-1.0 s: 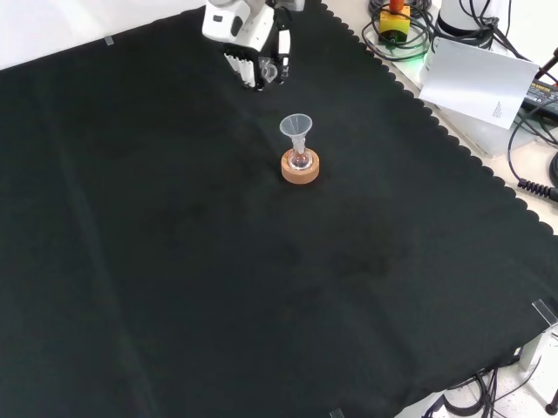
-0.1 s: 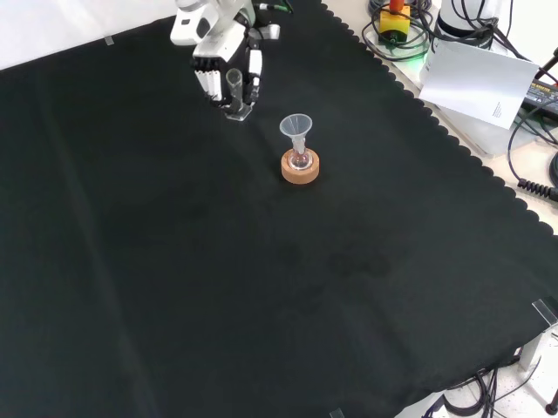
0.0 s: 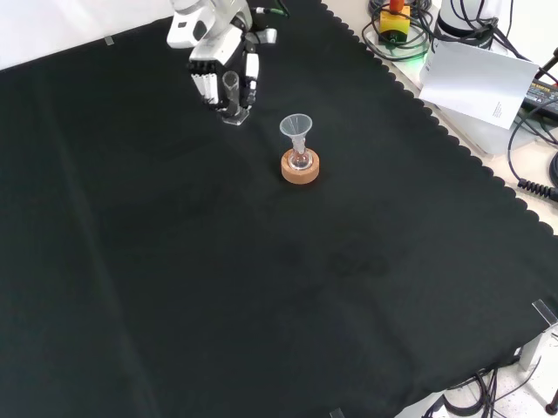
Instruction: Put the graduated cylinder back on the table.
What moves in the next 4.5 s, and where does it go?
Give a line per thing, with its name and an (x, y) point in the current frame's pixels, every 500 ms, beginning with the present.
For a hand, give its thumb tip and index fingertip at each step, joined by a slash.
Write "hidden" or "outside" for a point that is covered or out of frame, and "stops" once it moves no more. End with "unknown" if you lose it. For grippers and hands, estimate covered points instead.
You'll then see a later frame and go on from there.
clear graduated cylinder: (233, 98) (215, 118) (203, 141) (198, 153) (193, 158) stops
five-fingered robot hand: (248, 104)/(223, 108) (230, 124)/(209, 132) (218, 146)/(194, 155) (210, 161)/(188, 168) (206, 166)/(183, 172) (205, 168)/(182, 173) (208, 168)/(183, 176) (212, 159)/(176, 171) (210, 143)/(159, 152) (206, 111)/(145, 114)

